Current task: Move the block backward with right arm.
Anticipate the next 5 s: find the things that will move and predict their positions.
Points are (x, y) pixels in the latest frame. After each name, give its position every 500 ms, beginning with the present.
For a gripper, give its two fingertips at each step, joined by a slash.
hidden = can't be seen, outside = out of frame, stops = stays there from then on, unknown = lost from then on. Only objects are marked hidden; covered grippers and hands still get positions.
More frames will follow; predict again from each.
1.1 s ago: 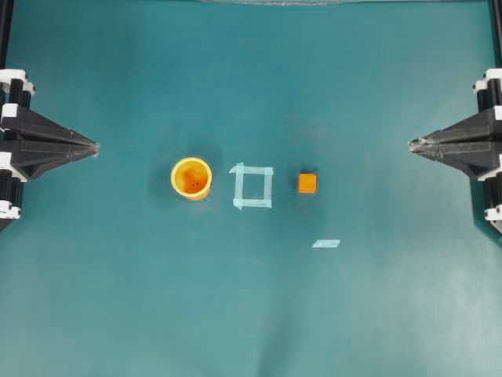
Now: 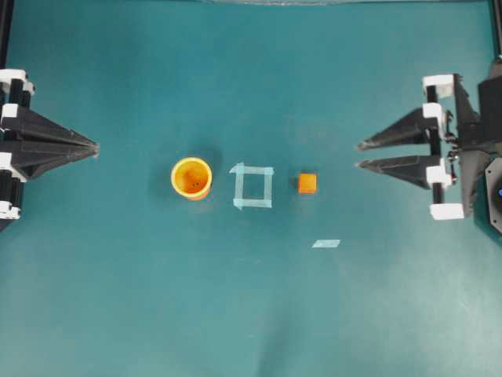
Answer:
orange block: (307, 183) (307, 183) (307, 183) (307, 183) (307, 183) (307, 181) (308, 162) (313, 107) (319, 51) hidden hidden
robot's right gripper: (364, 178)/(362, 134) (322, 182)/(324, 129) (302, 196)/(304, 149) (300, 211)/(300, 165) (300, 208)/(301, 163) (299, 203)/(299, 169) (299, 189)/(299, 149) (295, 142)/(301, 104) (305, 66)/(318, 30) (311, 26)/outside outside

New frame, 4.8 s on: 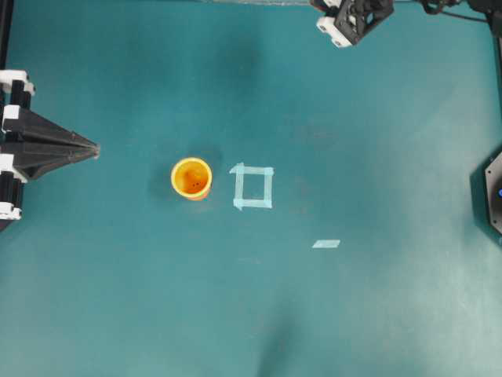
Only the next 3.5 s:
robot's right gripper: (305, 2)/outside outside outside stops

